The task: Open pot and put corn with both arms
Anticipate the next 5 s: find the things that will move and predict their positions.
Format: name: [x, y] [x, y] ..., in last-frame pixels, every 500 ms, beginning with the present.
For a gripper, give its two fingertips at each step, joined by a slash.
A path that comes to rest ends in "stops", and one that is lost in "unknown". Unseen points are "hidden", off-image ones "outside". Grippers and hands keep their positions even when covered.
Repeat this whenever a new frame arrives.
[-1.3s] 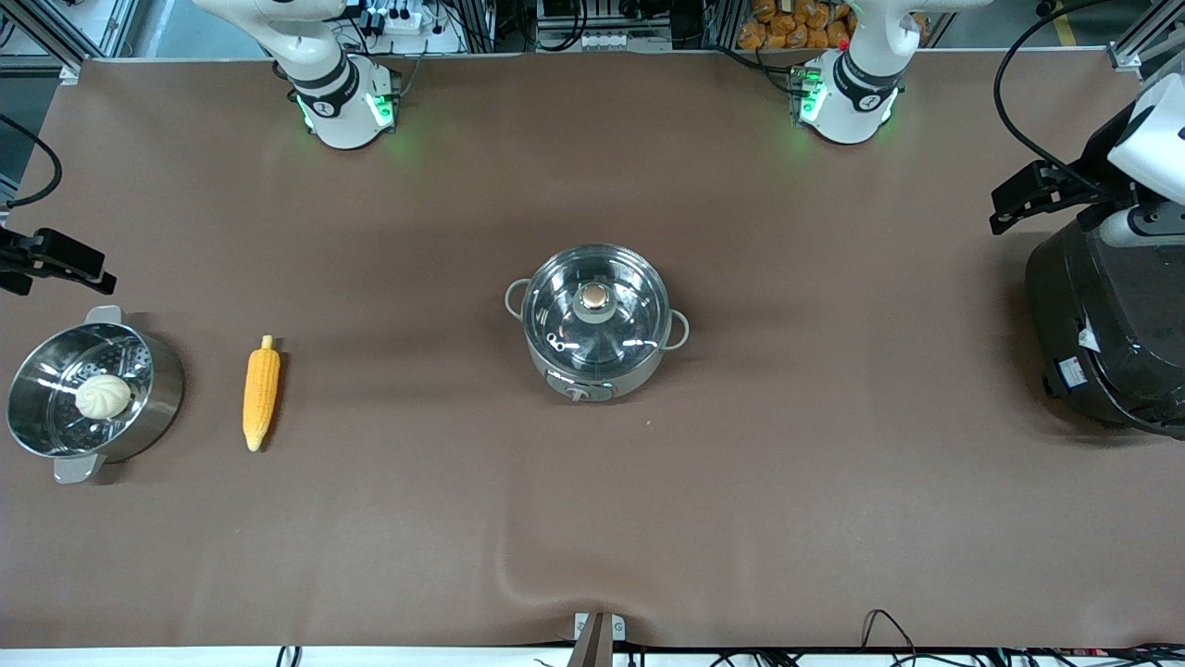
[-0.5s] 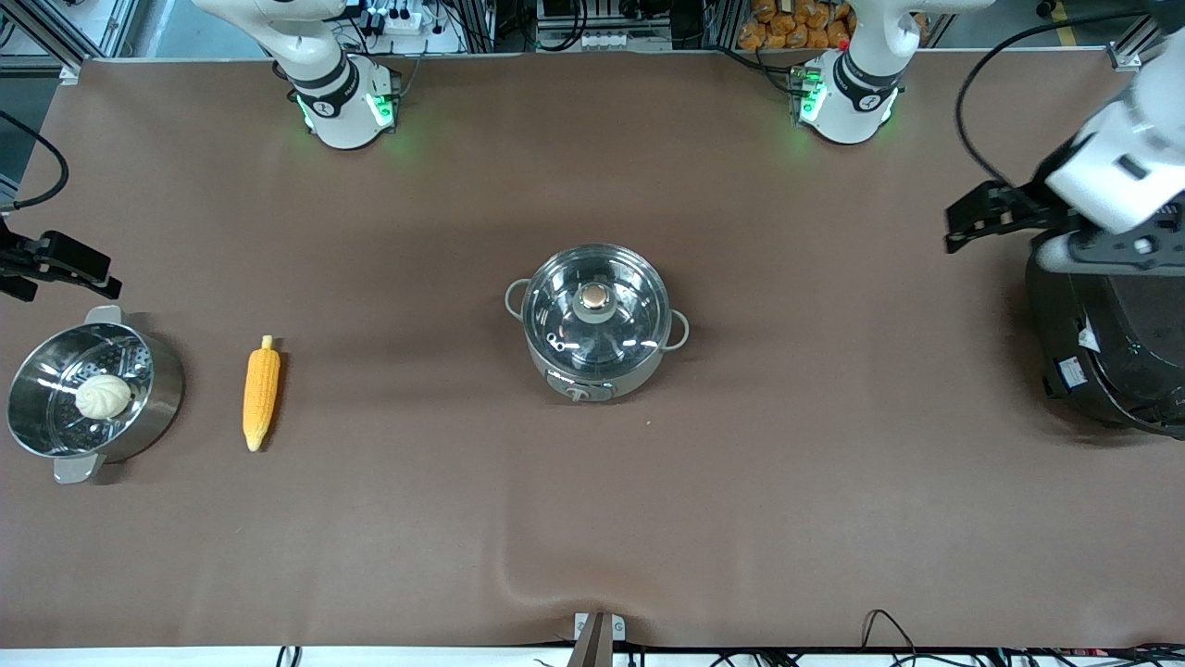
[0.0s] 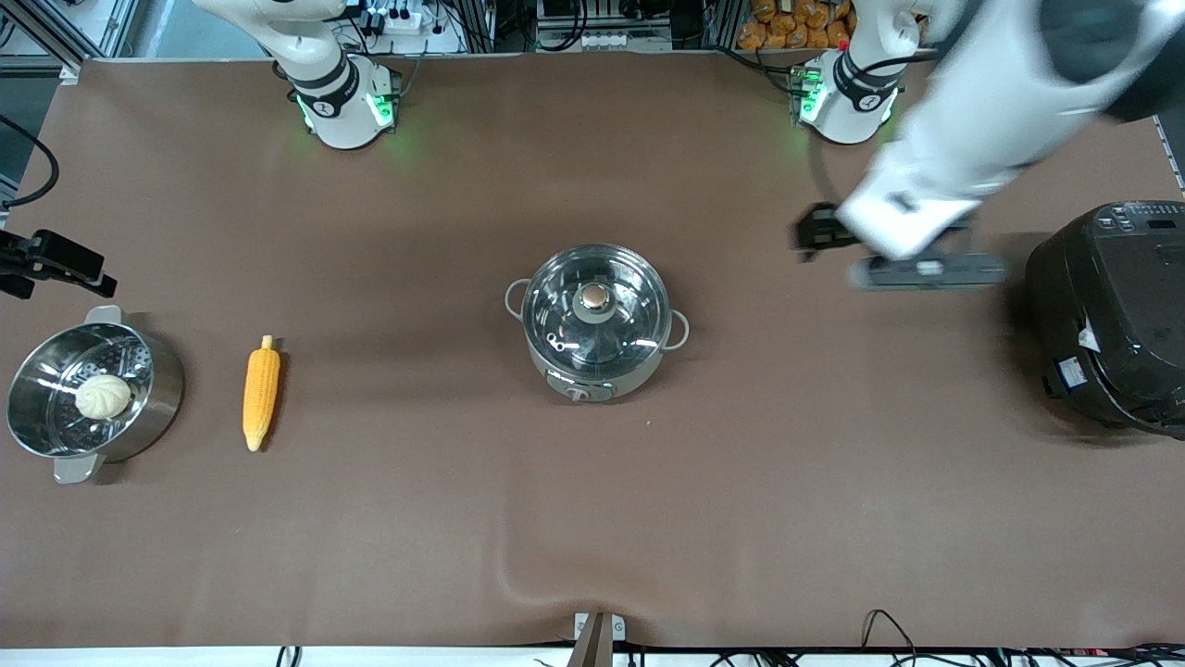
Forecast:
glass pot lid with knob: [594, 308] [594, 308] [594, 308] [594, 308] [594, 308] [594, 308] [594, 308] [594, 308] [604, 313] [729, 323] [867, 342]
robot's left gripper: [803, 257]/[876, 256] [648, 276]/[711, 266] [589, 298]/[647, 290] [570, 300]/[626, 295] [575, 302]/[620, 298] [577, 303]/[618, 299] [578, 302]/[613, 299] [579, 303]/[608, 300] [579, 304]/[609, 302] [702, 307]/[738, 300] [867, 340]/[902, 336]
robot's right gripper: [35, 292]/[111, 290] [38, 289]/[114, 287] [43, 290]/[118, 288] [146, 344]/[210, 341] [208, 363]/[265, 358] [230, 368]/[282, 364] [254, 366]/[303, 361] [226, 380]/[275, 378] [219, 381]/[268, 381] [238, 388]/[273, 387] [232, 392]/[258, 387]

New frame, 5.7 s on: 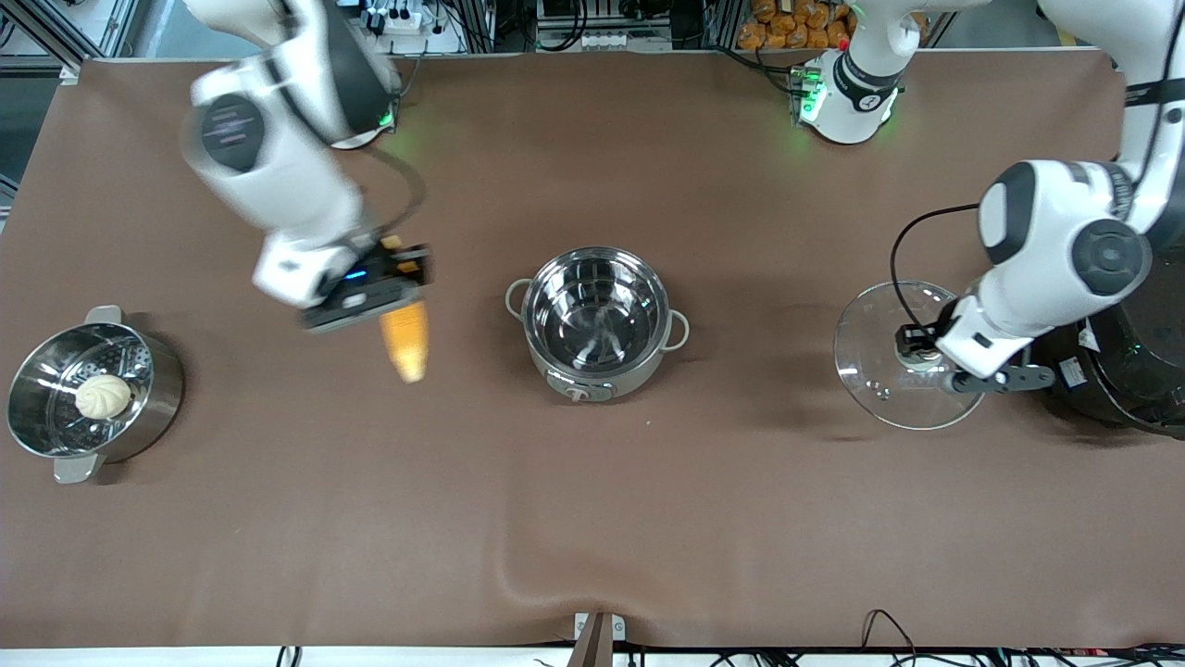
yellow corn cob: [402, 313] [549, 303] [592, 295] [598, 311] [597, 320] stops
glass pot lid with knob: [913, 354] [888, 347] [878, 344] [871, 345] stops
robot's left gripper: [904, 351]/[934, 349] [880, 343]/[907, 341] [870, 339]/[897, 338] [866, 340]/[892, 338] [861, 353]/[909, 349] [905, 357]/[963, 351] [950, 330]/[1021, 324] [981, 302]/[1059, 295] [988, 289]/[1065, 281] [1000, 279]/[1079, 271] [1001, 277]/[1081, 269]
robot's right gripper: [400, 301]/[424, 294] [546, 270]/[569, 269] [591, 259]/[612, 260] [596, 277]/[618, 279] [569, 306]/[620, 311] [442, 366]/[500, 377] [263, 379]/[328, 379] [111, 301]/[185, 295] [46, 245]/[127, 242] [18, 240]/[104, 238] outside/[85, 238]

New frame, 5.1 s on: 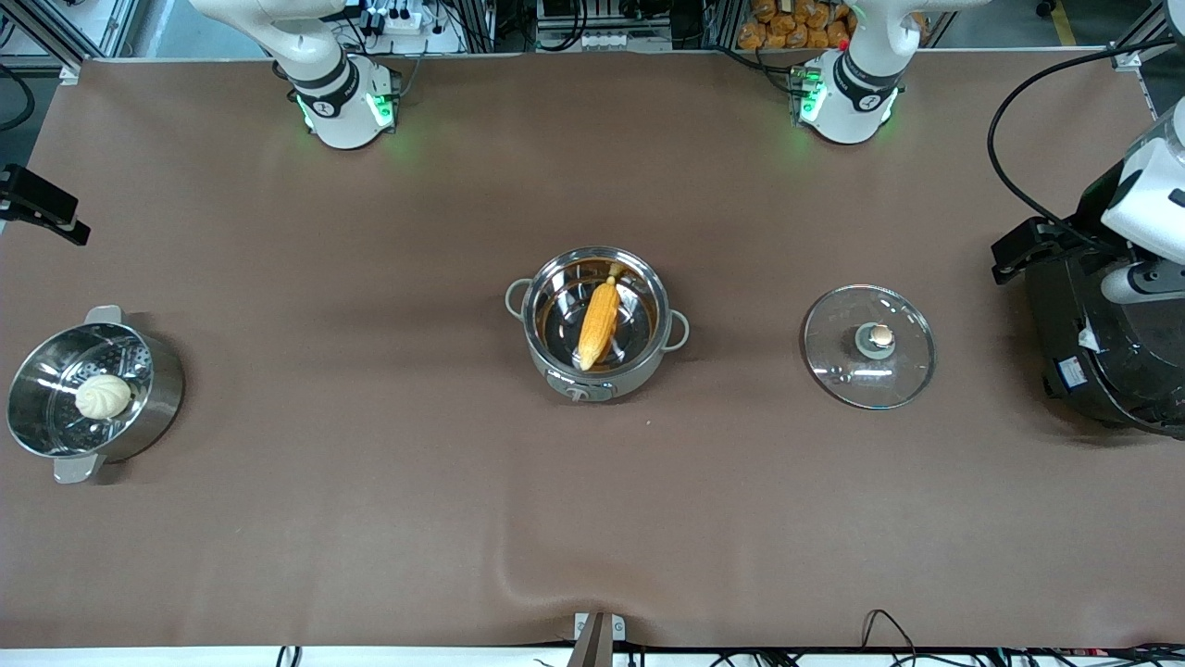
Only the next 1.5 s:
robot's left gripper: [1000, 278]/[1080, 270] [990, 261]/[1070, 256] [990, 242]/[1069, 237] [994, 231]/[1073, 227]

